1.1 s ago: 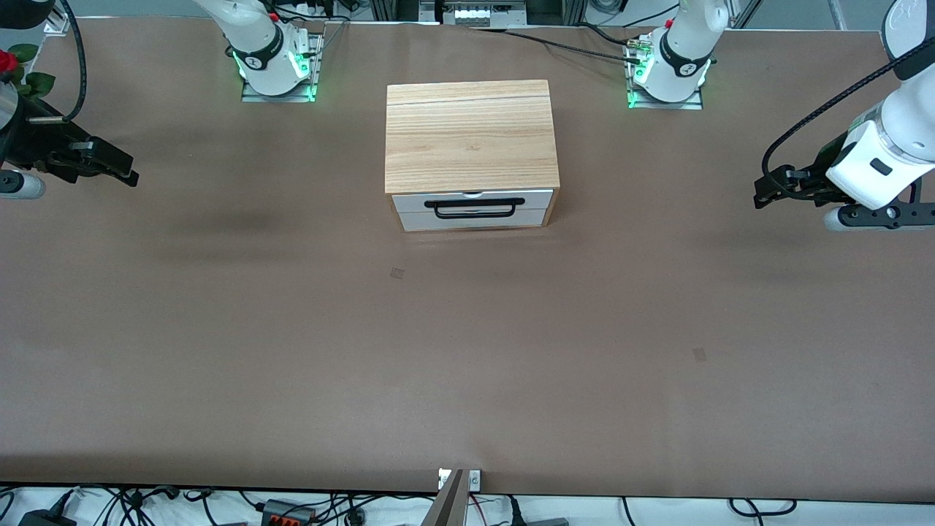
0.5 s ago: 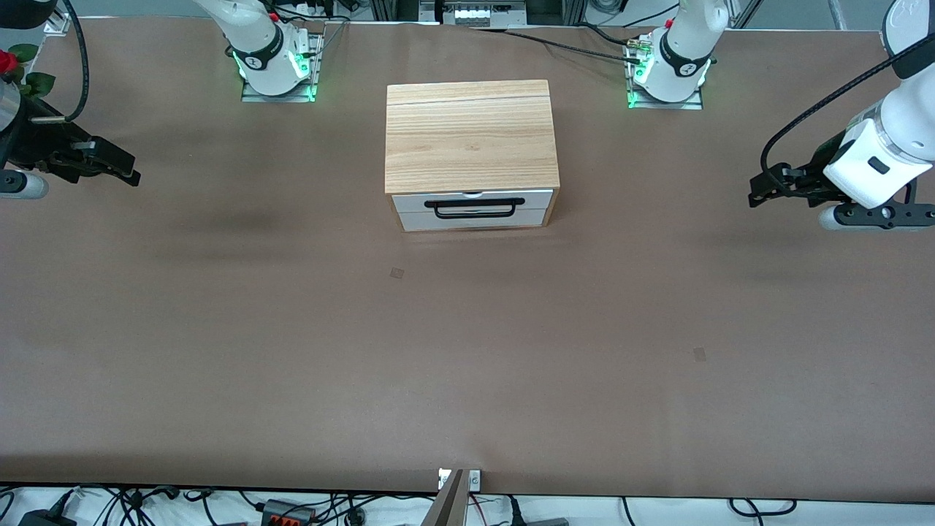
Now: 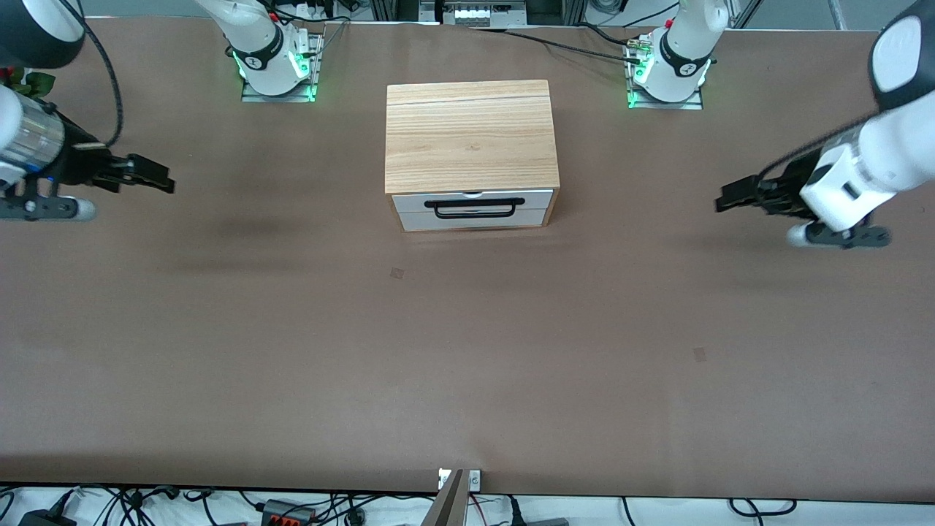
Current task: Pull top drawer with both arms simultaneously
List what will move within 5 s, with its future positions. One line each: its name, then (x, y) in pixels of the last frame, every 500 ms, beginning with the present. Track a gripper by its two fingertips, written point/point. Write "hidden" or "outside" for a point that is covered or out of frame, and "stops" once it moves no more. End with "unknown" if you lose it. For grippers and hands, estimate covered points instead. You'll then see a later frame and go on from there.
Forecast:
white-fronted wooden top drawer with black handle: (472, 155) (472, 155) (472, 155) (472, 155) (472, 155) (472, 155) (472, 155) (472, 160) (471, 183) (470, 205) (470, 215)
robot's left gripper: (715, 207)/(761, 210) (626, 237)/(650, 244) (550, 245)/(561, 255) (530, 225)/(534, 237) (517, 215)/(519, 226) (507, 205)/(507, 211) (506, 206)/(506, 209) (506, 210)/(506, 213) (504, 237)/(504, 240) (505, 264)/(505, 266) (506, 272)/(506, 274)
robot's right gripper: (122, 187)/(171, 188) (227, 200)/(259, 192) (331, 228)/(347, 214) (411, 236)/(415, 219) (438, 232)/(440, 218) (443, 216)/(444, 208) (446, 211)/(446, 208) (446, 214)/(446, 211) (443, 239)/(443, 236) (443, 265)/(442, 262) (441, 274)/(441, 270)

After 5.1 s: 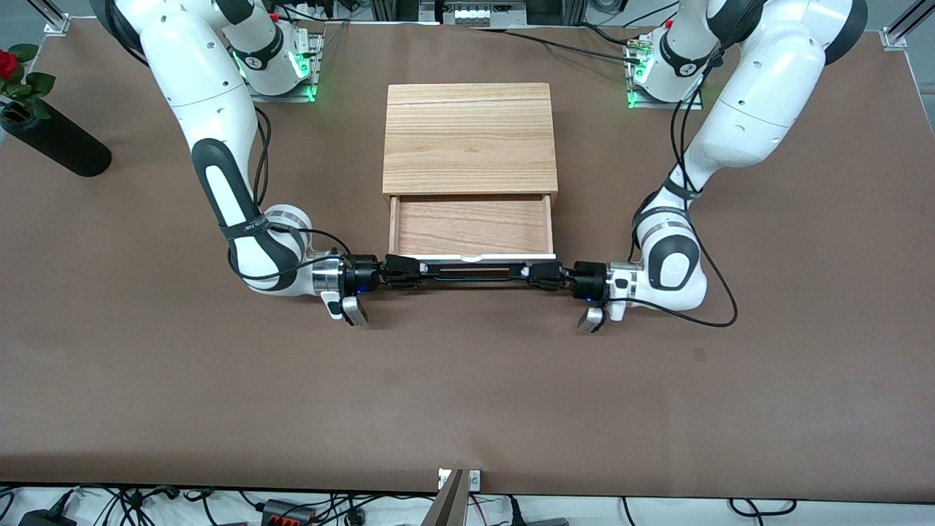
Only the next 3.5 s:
robot's left gripper: (508, 274)/(508, 277) (524, 281)/(522, 292) (554, 299)/(555, 313) (614, 286)/(630, 305) (701, 246)/(740, 268) (760, 233)/(816, 242) (762, 221)/(819, 228) (757, 202)/(813, 208)
robot's right gripper: (440, 276)/(440, 269) (434, 279)/(433, 264) (410, 282)/(416, 265) (321, 294)/(343, 269) (192, 271)/(230, 247) (113, 197)/(168, 185) (73, 197)/(132, 188) (97, 178)/(150, 178)

